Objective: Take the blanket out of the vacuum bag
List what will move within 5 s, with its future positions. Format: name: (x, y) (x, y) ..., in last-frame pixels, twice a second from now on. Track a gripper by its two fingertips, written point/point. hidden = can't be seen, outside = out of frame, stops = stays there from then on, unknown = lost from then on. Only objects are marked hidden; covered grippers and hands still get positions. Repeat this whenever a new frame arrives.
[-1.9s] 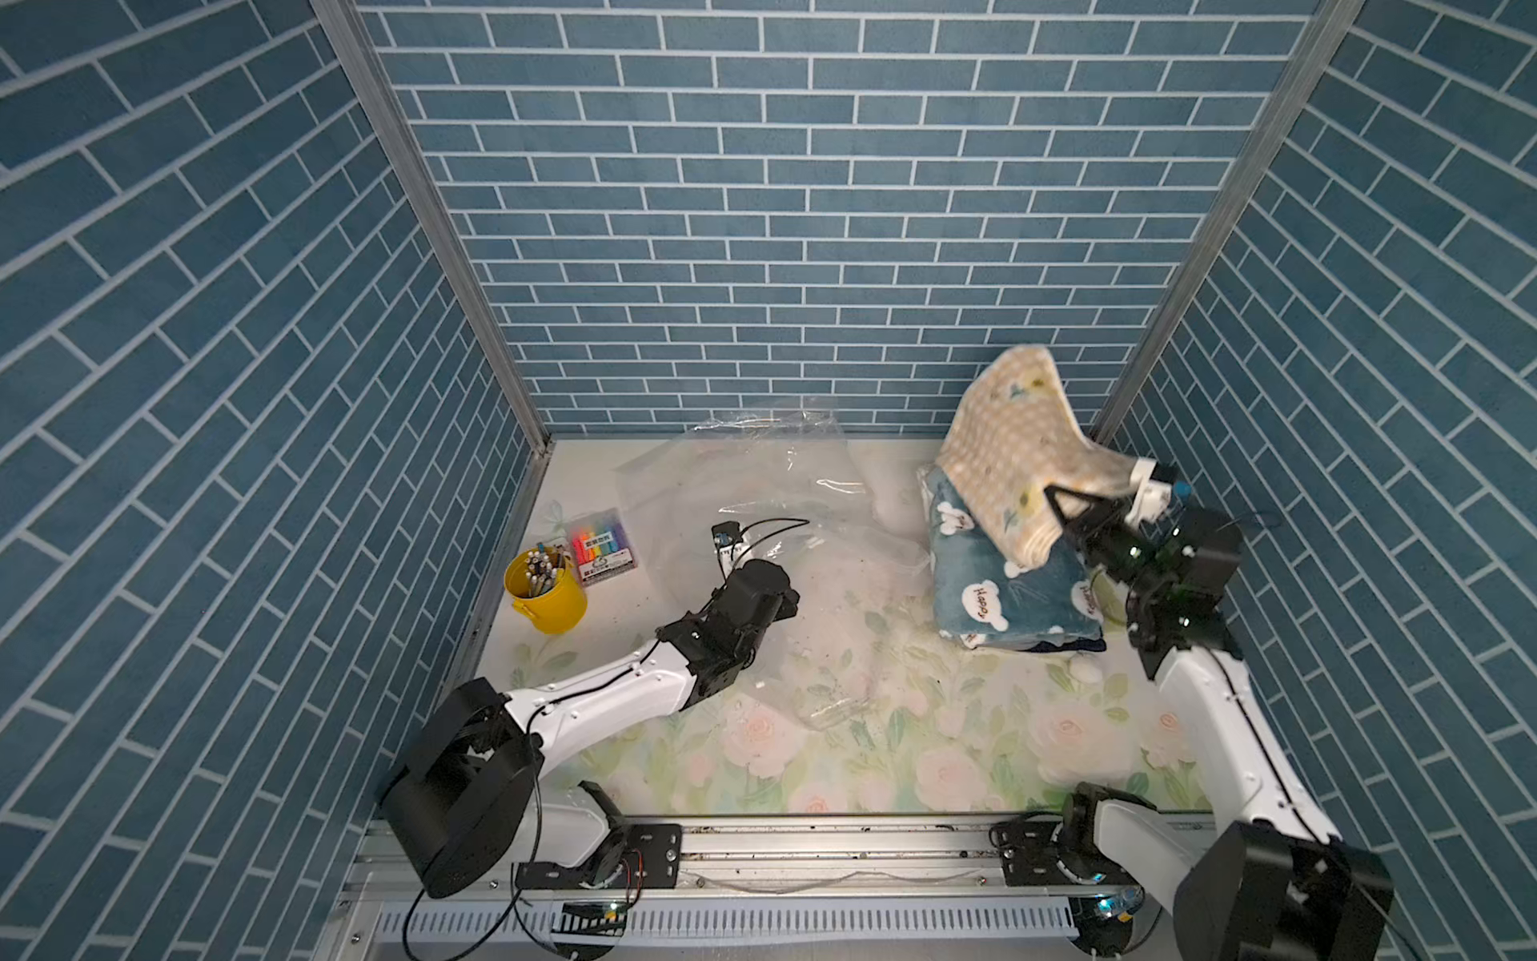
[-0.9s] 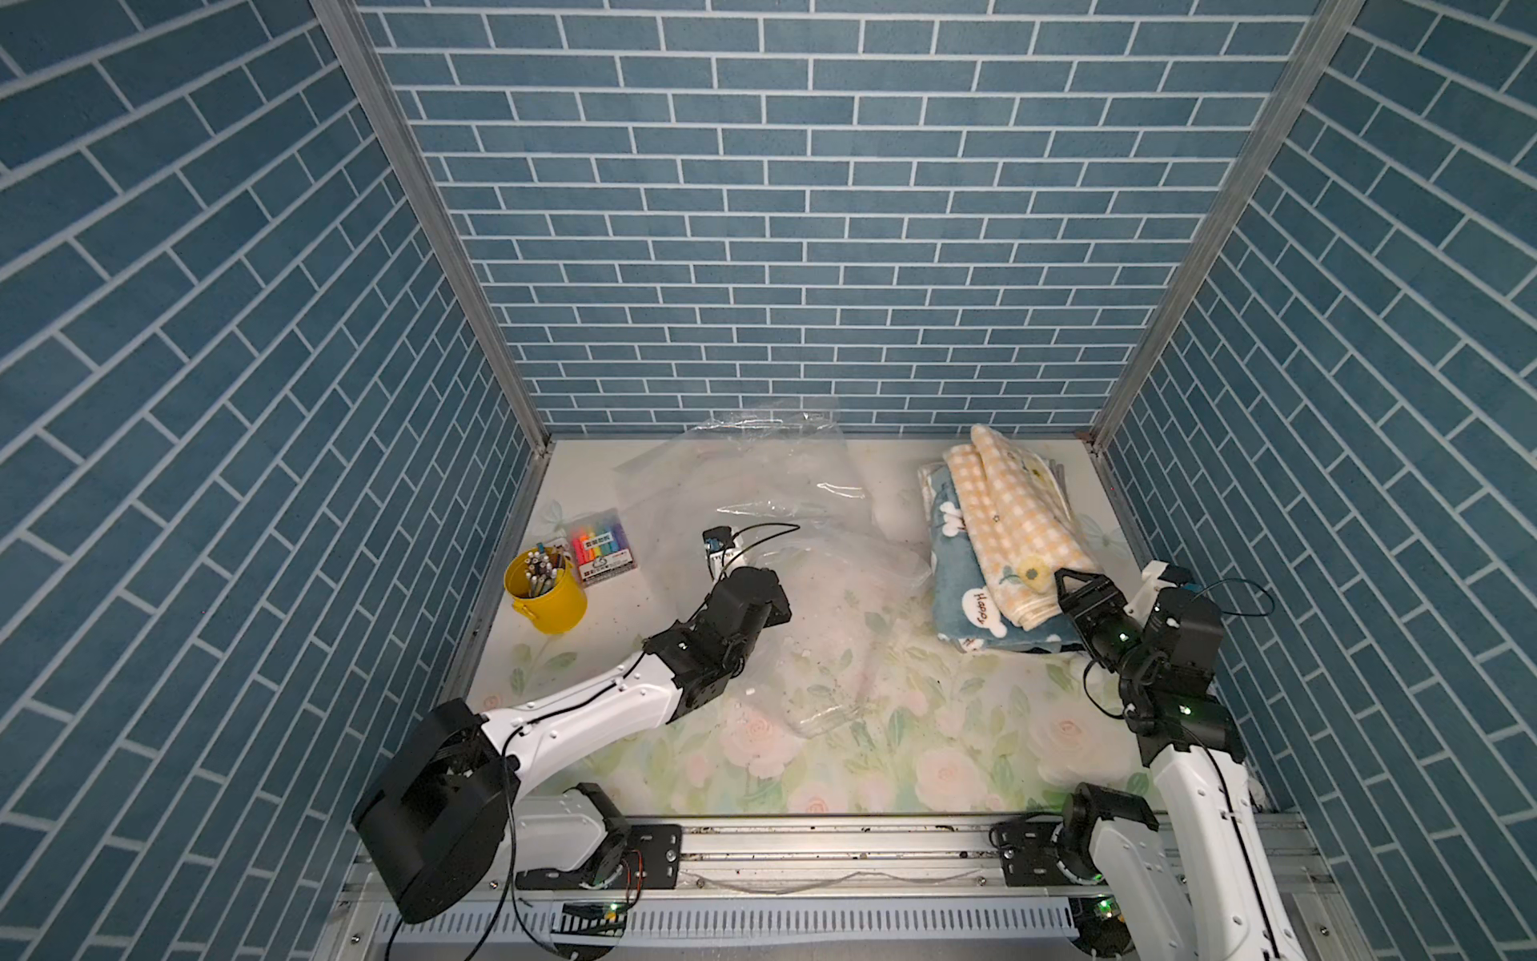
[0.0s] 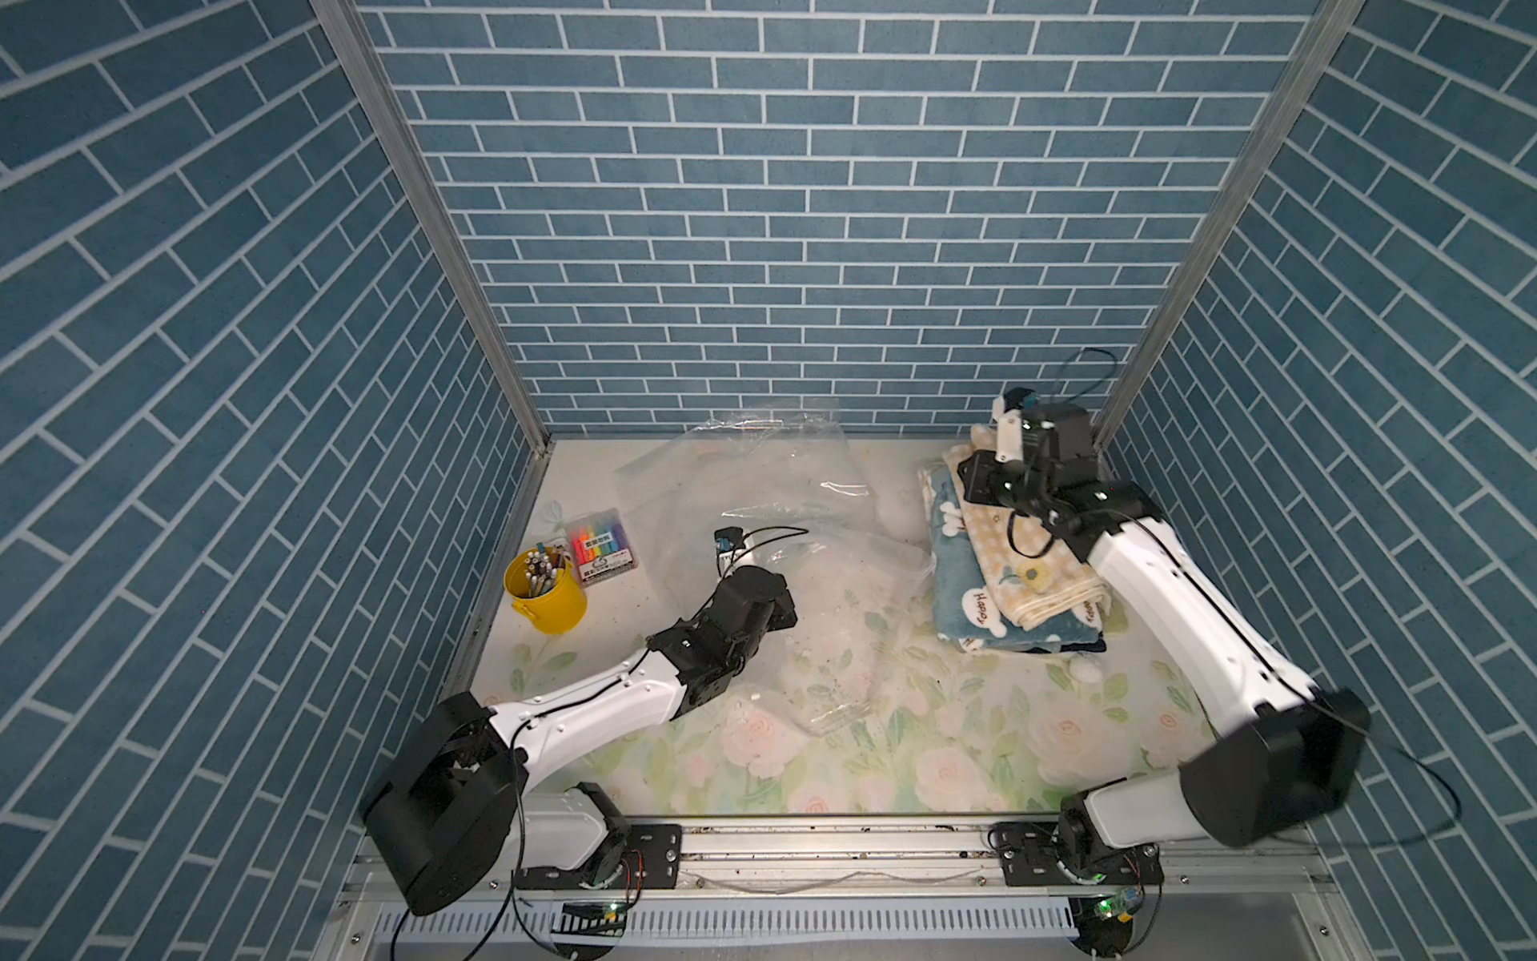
cream checkered blanket: (1025, 538) (1025, 538) (1025, 536) (1014, 534) (998, 527) stops
right gripper: (963, 466)/(968, 495) (953, 492)/(962, 517) (961, 468)/(966, 496) (936, 448)/(939, 475) (955, 479)/(955, 512) (1032, 543)/(1022, 576) (1039, 567)/(1027, 599) (1051, 572)/(1038, 603) (1075, 568)/(1059, 599) (1067, 568)/(1052, 599) (1049, 569)/(1037, 601)

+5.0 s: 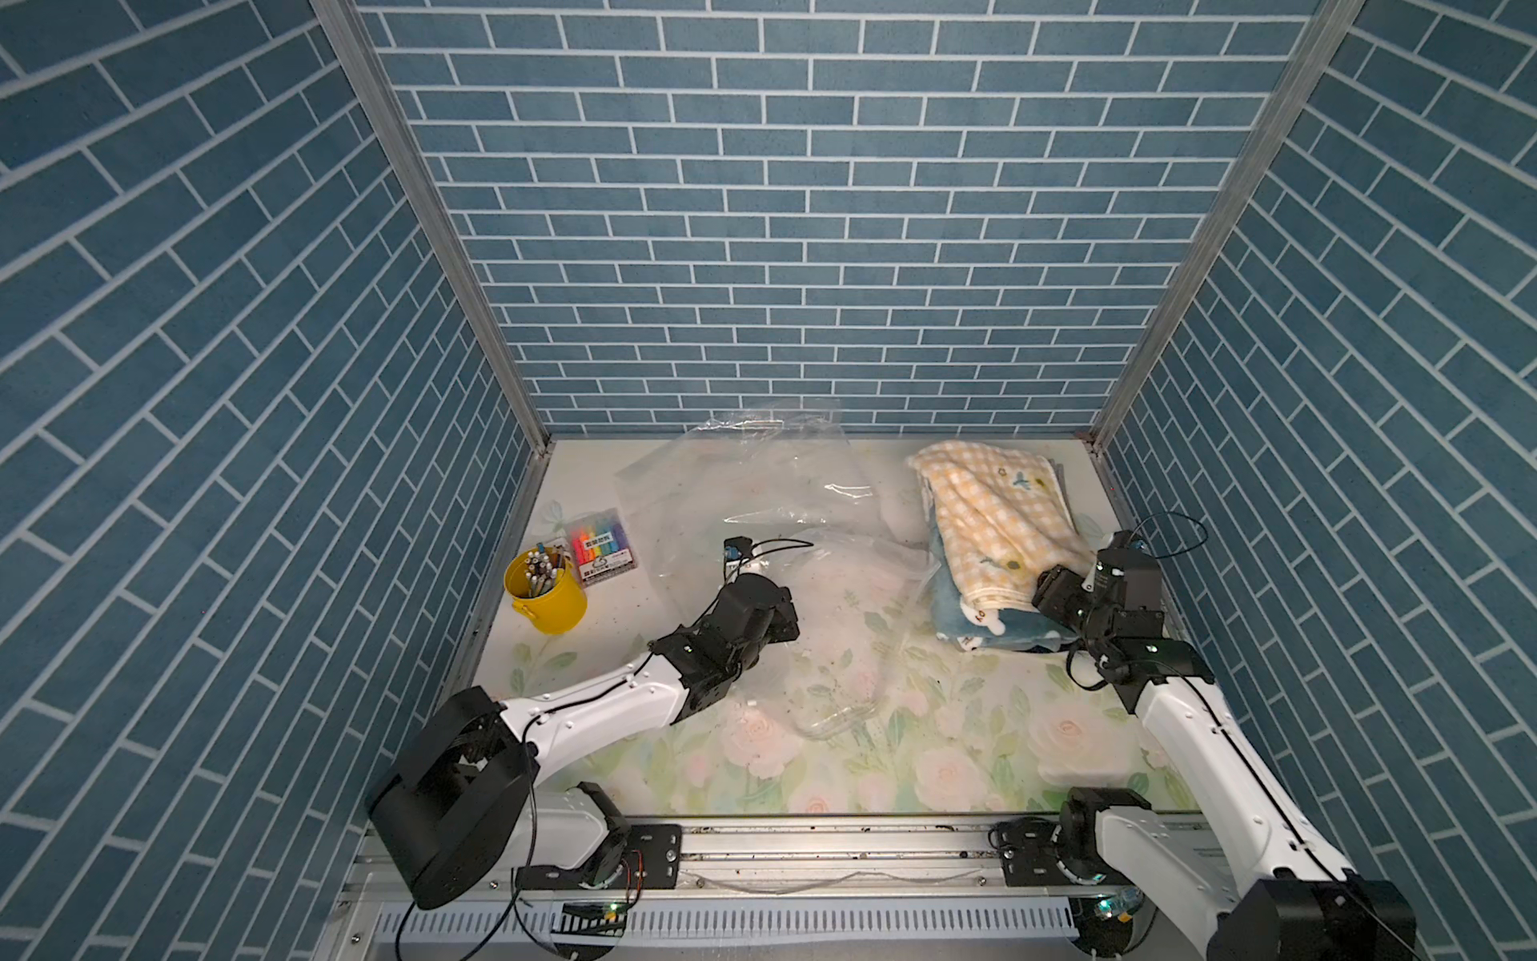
right gripper: (1049, 569)/(1037, 601) (1054, 565)/(1040, 596) (1076, 562)/(1061, 598) (1073, 565)/(1069, 603) (1016, 533)/(1018, 564) (959, 501)/(967, 526) (914, 464)/(929, 484) (932, 438)/(940, 461) (938, 518)/(943, 550) (960, 568)/(963, 606) (956, 582)/(958, 620)

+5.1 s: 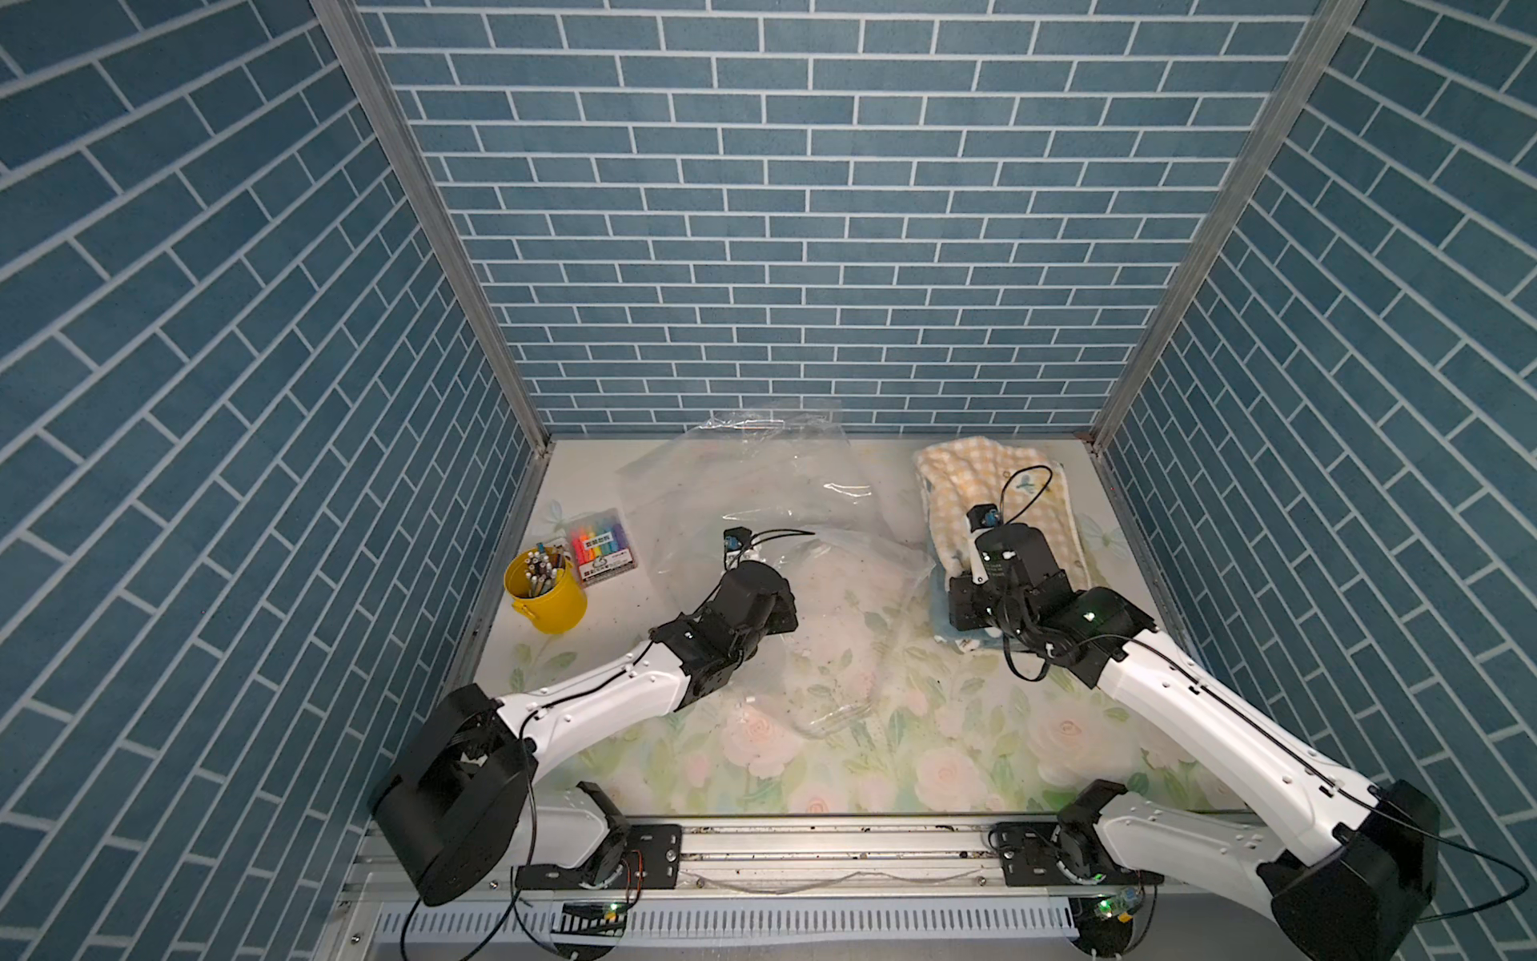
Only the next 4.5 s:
cream checkered blanket: (994, 524) (991, 529) (987, 533) (994, 537) (985, 534) (971, 530) (961, 529) stops
blue patterned blanket: (1009, 565) (1009, 565) (1009, 565) (1009, 565) (996, 559) (980, 554) (969, 552) stops
left gripper: (780, 605)/(792, 622) (788, 587)/(794, 620) (795, 569)/(795, 617) (778, 556)/(779, 609) (755, 549)/(762, 603) (702, 562)/(730, 598) (632, 585)/(690, 593) (575, 601)/(657, 587) (570, 593)/(652, 579) (565, 585)/(647, 571)
right gripper: (953, 584)/(956, 622) (952, 577)/(958, 616) (951, 569)/(961, 610) (1069, 549)/(1065, 572) (1085, 552)/(1084, 579) (1055, 568)/(1060, 603) (1040, 582)/(1045, 619) (1027, 590)/(1032, 629) (1025, 575)/(1027, 615) (1023, 560)/(1022, 601)

